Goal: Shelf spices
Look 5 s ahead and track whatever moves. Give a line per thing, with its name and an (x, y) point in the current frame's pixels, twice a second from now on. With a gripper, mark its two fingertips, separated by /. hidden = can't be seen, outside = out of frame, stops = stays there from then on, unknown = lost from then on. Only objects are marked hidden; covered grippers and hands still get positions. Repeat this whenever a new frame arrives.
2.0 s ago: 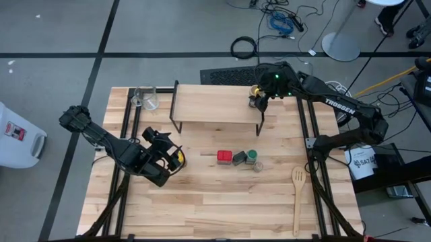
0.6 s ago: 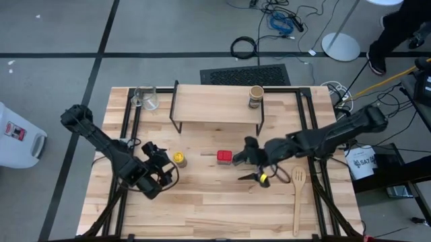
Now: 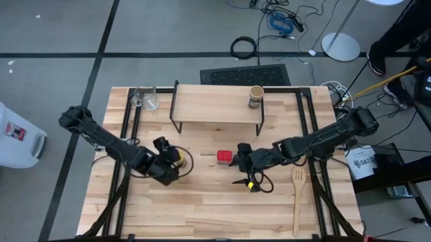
yellow-lidded spice jar: (180, 159) (180, 159) (180, 159) (181, 160) (186, 162) (195, 165) (199, 168) stops
robot's left gripper: (176, 147)/(182, 164) (178, 149)/(182, 166) (179, 151)/(181, 164) (181, 154)/(182, 165) (184, 154)/(186, 165) (195, 156)/(195, 168) (197, 158)/(197, 170) stops
robot's right gripper: (233, 182)/(229, 166) (233, 182)/(229, 166) (233, 182)/(229, 166) (230, 182)/(226, 166) (217, 174)/(216, 158) (206, 172)/(205, 156) (199, 172)/(199, 155) (200, 171)/(200, 155) (200, 172)/(200, 156) (200, 173)/(200, 160) (200, 173)/(199, 162)

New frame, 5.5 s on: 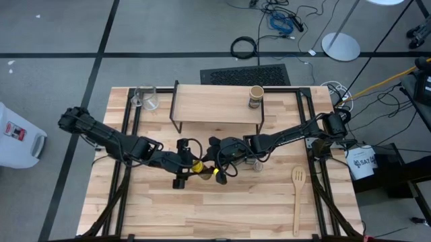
yellow-lidded spice jar: (202, 170) (202, 171) (203, 155) (212, 131) (212, 140) (213, 148) (212, 149) stops
robot's left gripper: (200, 159)/(199, 172) (201, 149)/(202, 168) (181, 139)/(185, 158) (181, 135)/(191, 152) (200, 148)/(207, 169) (206, 148)/(213, 168) (211, 143)/(220, 162) (212, 144)/(220, 163) (212, 142)/(219, 157) stops
robot's right gripper: (200, 172)/(199, 164) (200, 172)/(199, 164) (201, 156)/(201, 148) (214, 126)/(214, 117) (214, 141)/(212, 130) (216, 150)/(213, 139) (216, 150)/(213, 140) (216, 151)/(213, 140) (213, 153)/(210, 142) stops

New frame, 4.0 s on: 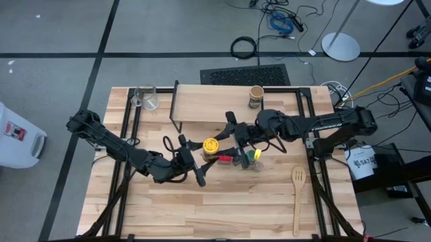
yellow-lidded spice jar: (210, 151) (210, 150) (210, 149) (210, 152) (209, 159) (207, 165) (207, 166) (208, 164) stops
robot's left gripper: (212, 142)/(219, 157) (212, 143)/(219, 157) (211, 144)/(217, 156) (210, 148)/(216, 160) (207, 153)/(211, 165) (203, 162)/(206, 175) (203, 164)/(206, 176) (204, 162)/(206, 173) stops
robot's right gripper: (213, 153)/(210, 142) (212, 151)/(210, 140) (212, 151)/(210, 140) (214, 153)/(211, 141) (218, 158)/(214, 142) (225, 168)/(221, 151) (219, 170)/(216, 152) (216, 169)/(213, 151) (216, 168)/(213, 151) stops

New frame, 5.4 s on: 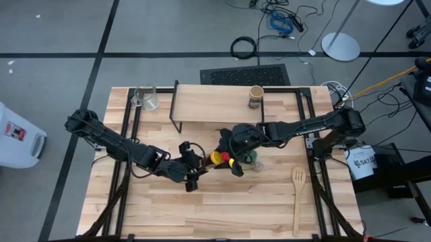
yellow-lidded spice jar: (209, 161) (209, 162) (209, 162) (209, 163) (209, 163) (212, 160) (219, 147) (233, 109) (242, 91) (242, 94) (242, 97)
robot's left gripper: (205, 159)/(208, 171) (205, 160)/(207, 172) (205, 160)/(207, 172) (205, 160)/(207, 172) (205, 160)/(208, 173) (203, 157)/(207, 174) (195, 152)/(201, 168) (191, 152)/(198, 168) (191, 145)/(199, 161) (192, 140)/(200, 156) (192, 140)/(200, 156)
robot's right gripper: (214, 167)/(212, 155) (214, 167)/(212, 156) (215, 169)/(211, 156) (215, 168)/(212, 157) (215, 167)/(212, 157) (216, 164)/(213, 153) (225, 153)/(223, 143) (238, 106)/(240, 96) (244, 93)/(247, 84) (244, 100)/(246, 91) (244, 101)/(246, 93)

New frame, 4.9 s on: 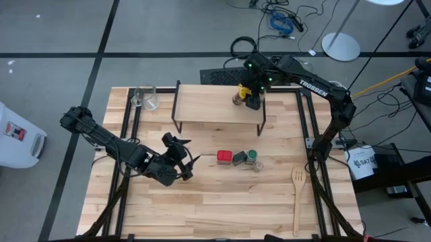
yellow-lidded spice jar: (242, 97) (242, 98) (240, 93) (236, 97) (238, 96) (240, 95) (242, 95) (246, 102) stops
robot's right gripper: (244, 101)/(246, 92) (244, 103)/(246, 95) (242, 98)/(244, 89) (238, 102)/(240, 93) (238, 102)/(240, 93) (238, 101)/(240, 93) (244, 100)/(246, 91) (248, 106)/(250, 98) (248, 106)/(251, 96) (249, 105)/(252, 95) (252, 103)/(255, 92)

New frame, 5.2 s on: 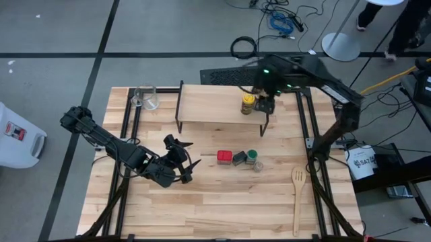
robot's left gripper: (194, 143)/(201, 160) (200, 150)/(205, 168) (206, 149)/(209, 166) (212, 146)/(214, 163) (215, 150)/(216, 165) (219, 150)/(220, 166) (223, 150)/(223, 165) stops
robot's right gripper: (257, 101)/(261, 89) (266, 129)/(269, 115) (251, 169)/(253, 156) (241, 183)/(243, 171) (240, 180)/(242, 168) (240, 180)/(242, 168) (241, 183)/(244, 171) stops

